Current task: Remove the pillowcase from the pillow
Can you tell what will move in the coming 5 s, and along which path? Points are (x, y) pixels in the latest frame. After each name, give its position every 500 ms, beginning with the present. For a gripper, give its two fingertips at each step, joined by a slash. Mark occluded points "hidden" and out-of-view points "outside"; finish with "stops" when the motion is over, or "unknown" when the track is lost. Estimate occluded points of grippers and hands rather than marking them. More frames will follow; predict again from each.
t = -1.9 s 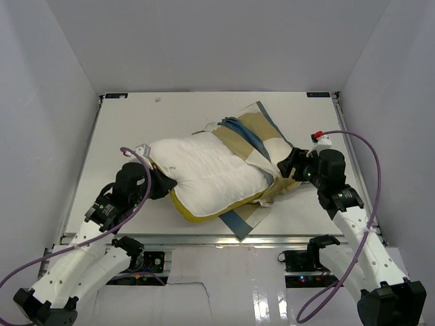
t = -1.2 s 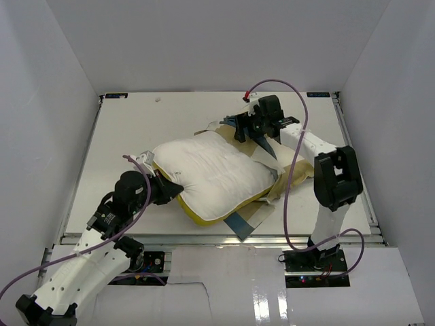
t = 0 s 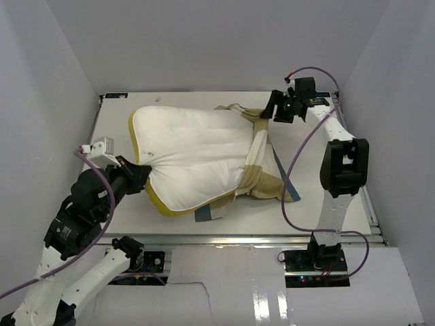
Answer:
white pillow with yellow edge: (192, 158) (195, 167) (199, 162) (207, 139) (222, 139) (200, 157) (201, 146) (195, 152) (192, 152) (183, 153) (148, 161)
blue and tan checked pillowcase: (252, 165) (254, 162) (251, 157) (241, 161) (259, 170) (279, 167) (288, 159) (291, 157) (291, 157) (283, 165) (280, 165)
robot's left gripper: (150, 166)/(150, 166) (163, 171)/(163, 171) (168, 166)/(168, 166) (168, 131)/(168, 131) (173, 113)/(173, 113) (145, 112)/(145, 112) (146, 99)/(146, 99) (150, 119)/(172, 115) (232, 165)/(252, 172) (223, 176)/(223, 176) (180, 177)/(180, 177)
robot's right gripper: (261, 116)/(273, 119) (245, 134)/(264, 131) (248, 175)/(263, 171) (269, 167)/(269, 167) (309, 169)/(309, 169) (319, 164)/(319, 164) (333, 159)/(333, 159) (313, 161)/(313, 162) (306, 164)/(306, 164) (309, 164)/(309, 164) (330, 149)/(330, 149)

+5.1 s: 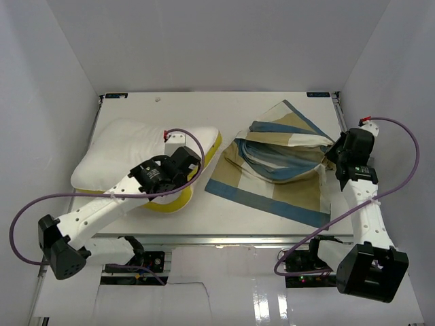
white pillow with yellow edge: (143, 162) (136, 161) (147, 149) (149, 147) (149, 147) (155, 146) (160, 145) (156, 144) (155, 143) (154, 145) (153, 147)
blue and tan checked pillowcase: (279, 165) (273, 163) stops
robot's left gripper: (177, 175)/(177, 175) (188, 150)/(188, 150) (183, 122)/(201, 116) (166, 159)/(185, 154) (168, 157)/(188, 159) (187, 156)/(187, 156) (189, 133)/(189, 133) (189, 137)/(189, 137) (178, 135)/(194, 125) (145, 169)/(159, 154) (151, 170)/(162, 155)
robot's right gripper: (331, 148)/(331, 148) (312, 145)/(312, 145) (305, 167)/(306, 167) (307, 169)/(307, 170) (305, 170)/(305, 170) (304, 169)/(304, 169) (304, 169)/(304, 169) (304, 169)/(304, 169) (301, 170)/(302, 170) (290, 180)/(302, 187) (291, 162)/(305, 167)

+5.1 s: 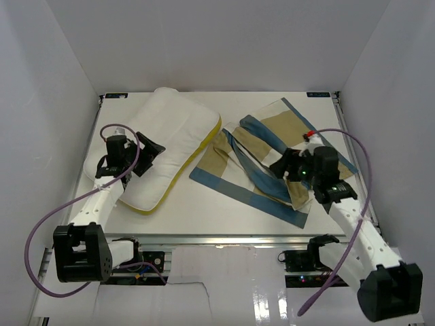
blue and tan checked pillowcase: (271, 162) (271, 162) (276, 164) (279, 165) (277, 161) (274, 154) (271, 146) (271, 146) (272, 149) (277, 158) (277, 158)
robot's left gripper: (151, 163)/(163, 149) (161, 179)/(176, 169) (161, 178)/(178, 169) (153, 181)/(170, 170) (155, 183)/(172, 171) (165, 180)/(179, 168) (164, 176)/(179, 166) (164, 162)/(182, 153) (160, 177)/(177, 167) (168, 176)/(184, 168) (183, 150)/(198, 151)
robot's right gripper: (270, 166)/(283, 167) (230, 185)/(240, 183) (237, 189)/(245, 189) (245, 192)/(262, 189) (294, 164)/(316, 172) (293, 157)/(311, 165) (291, 136)/(308, 143) (254, 127)/(273, 128) (239, 164)/(256, 165) (251, 175)/(270, 177) (260, 144)/(281, 142)

